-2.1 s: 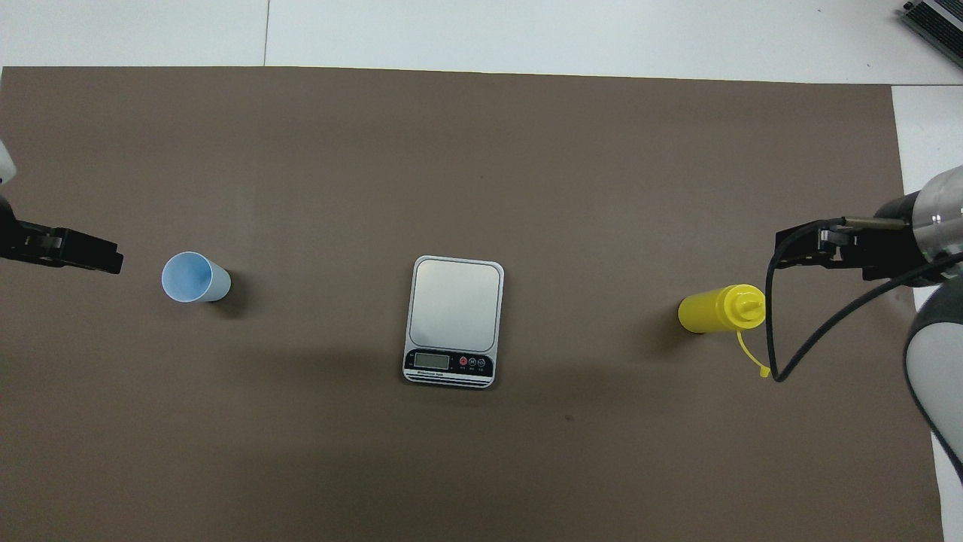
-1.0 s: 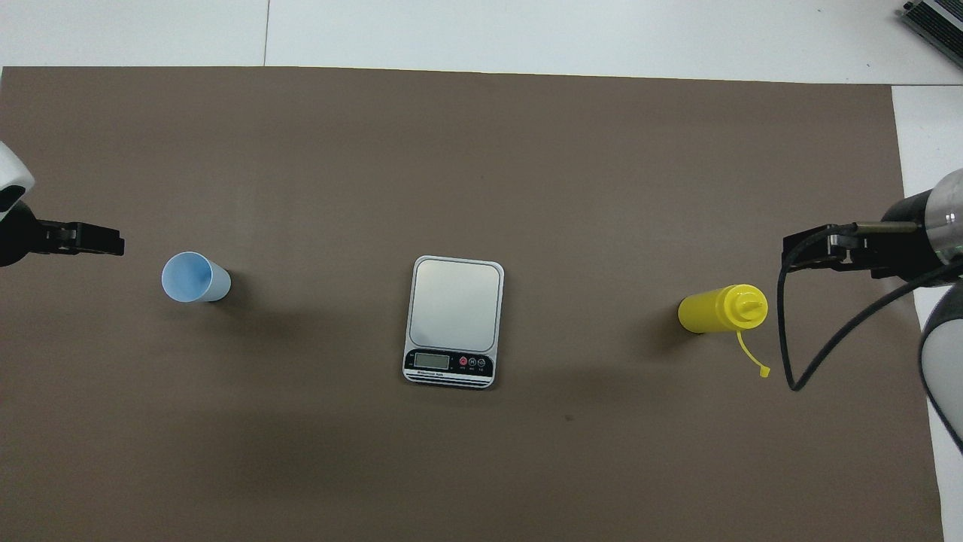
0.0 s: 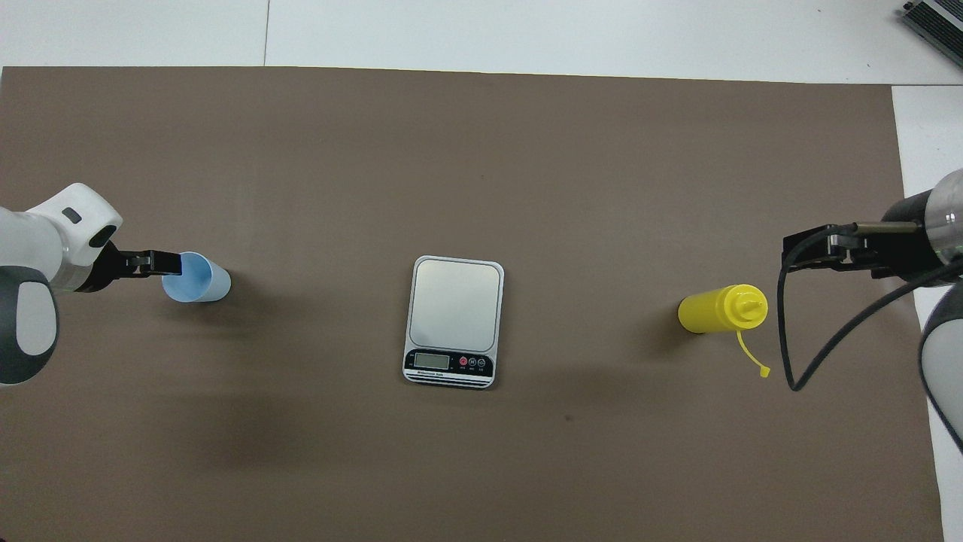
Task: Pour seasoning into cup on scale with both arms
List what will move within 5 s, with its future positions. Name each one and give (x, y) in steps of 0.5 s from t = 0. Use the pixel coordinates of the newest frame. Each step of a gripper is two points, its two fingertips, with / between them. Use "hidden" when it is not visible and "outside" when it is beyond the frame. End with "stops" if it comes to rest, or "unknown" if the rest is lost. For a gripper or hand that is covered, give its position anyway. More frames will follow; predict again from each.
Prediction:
blue cup: (196, 279) (196, 279) (197, 277) (190, 267) (239, 234) (384, 267) (447, 292) (456, 300) stops
robot's left gripper: (176, 264)/(118, 268) (195, 273)/(150, 276) (177, 273)/(175, 274) (169, 265)/(167, 265) (220, 234)/(218, 234) (362, 266)/(360, 267) (424, 288)/(421, 288) (434, 298)/(431, 299) (442, 295)/(430, 296) (414, 270)/(354, 274) (251, 255)/(179, 248)

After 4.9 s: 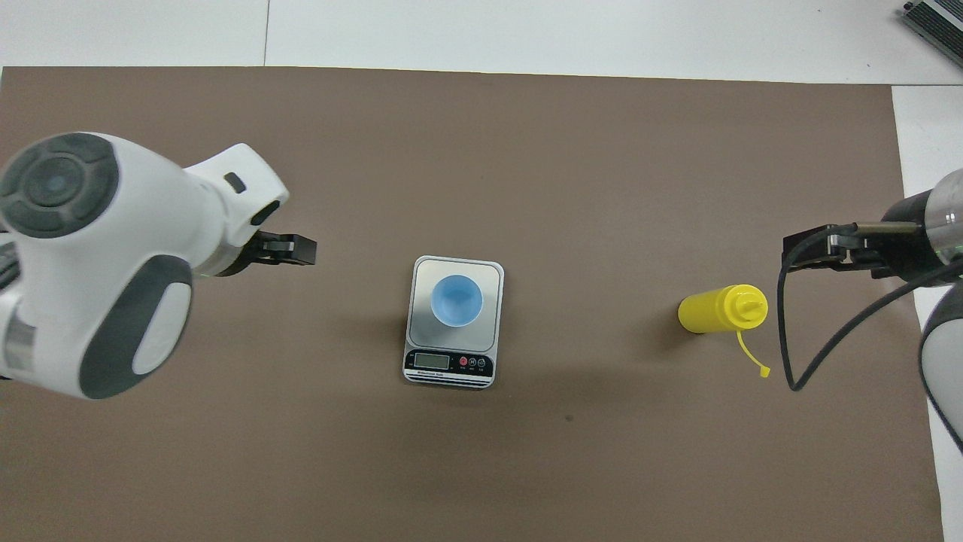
robot's left gripper: (299, 253)/(231, 249) (152, 260)/(69, 247) (126, 268)/(43, 251) (108, 262)/(24, 248) (118, 252)/(36, 241) stops

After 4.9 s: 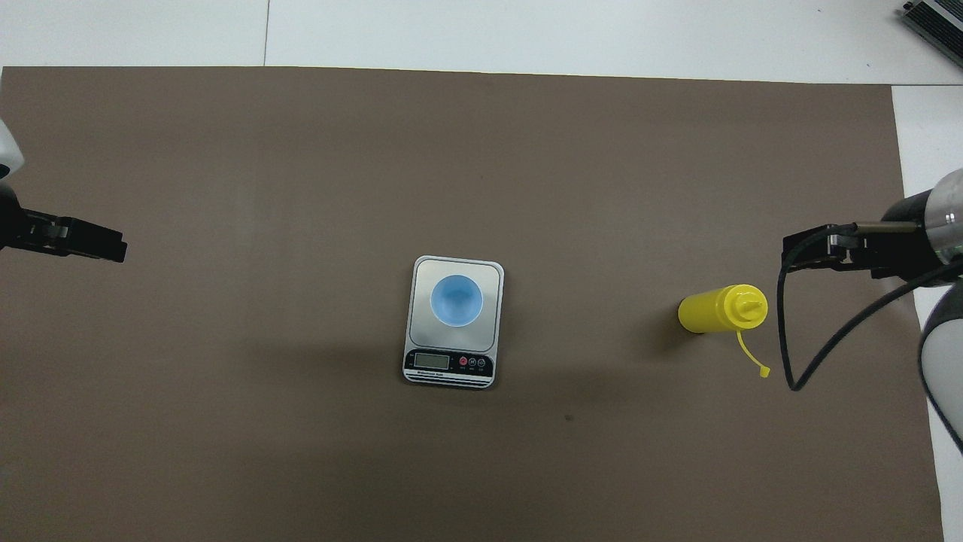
yellow squeeze bottle: (722, 309) (722, 309) (722, 309) (722, 309) (722, 309) (722, 312) (719, 312) (706, 300) (690, 276) (655, 236) (590, 234)
robot's right gripper: (874, 267)/(789, 262) (874, 267)/(789, 262) (879, 264)/(800, 243) (846, 273)/(797, 222) (803, 293)/(769, 241) (760, 322)/(733, 270) (740, 341)/(713, 289) (703, 324)/(687, 282) (686, 300)/(675, 263) (659, 261)/(651, 227) (610, 248)/(597, 214)

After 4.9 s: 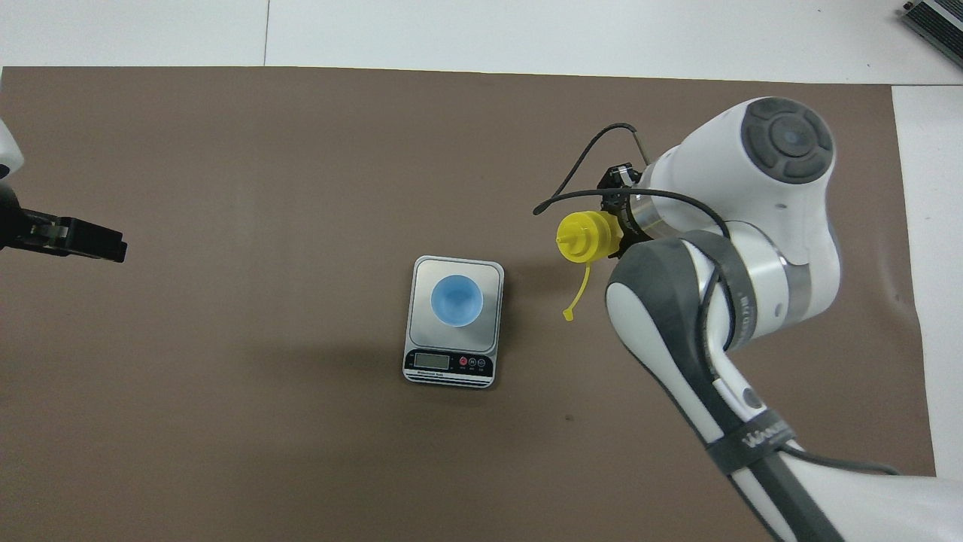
yellow squeeze bottle: (593, 235) (564, 230) (548, 224) (540, 220) (531, 224) (525, 228) (529, 236) (578, 241) (612, 278) (675, 274) (703, 282)
robot's right gripper: (615, 251)/(603, 216) (575, 245)/(557, 213) (559, 232)/(539, 203) (560, 223)/(535, 199) (544, 233)/(520, 207) (544, 233)/(521, 206) (546, 243)/(527, 214) (594, 252)/(579, 218) (631, 293)/(611, 261) (672, 300)/(658, 266) (695, 303)/(685, 270)

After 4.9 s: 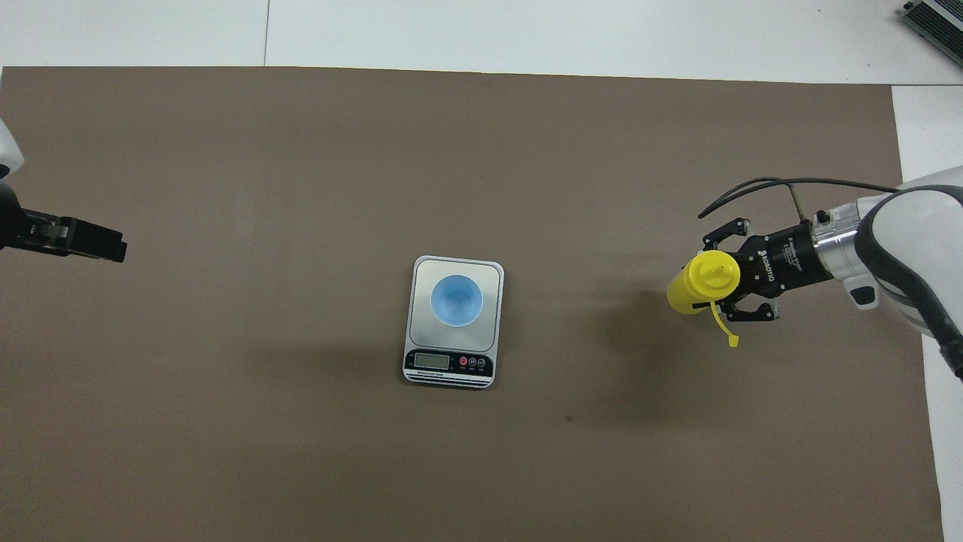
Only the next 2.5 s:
robot's right gripper: (694, 303)/(684, 270) (703, 303)/(694, 272) (732, 302)/(719, 245) (792, 288)/(758, 233) (804, 273)/(740, 243) (857, 265)/(774, 251)

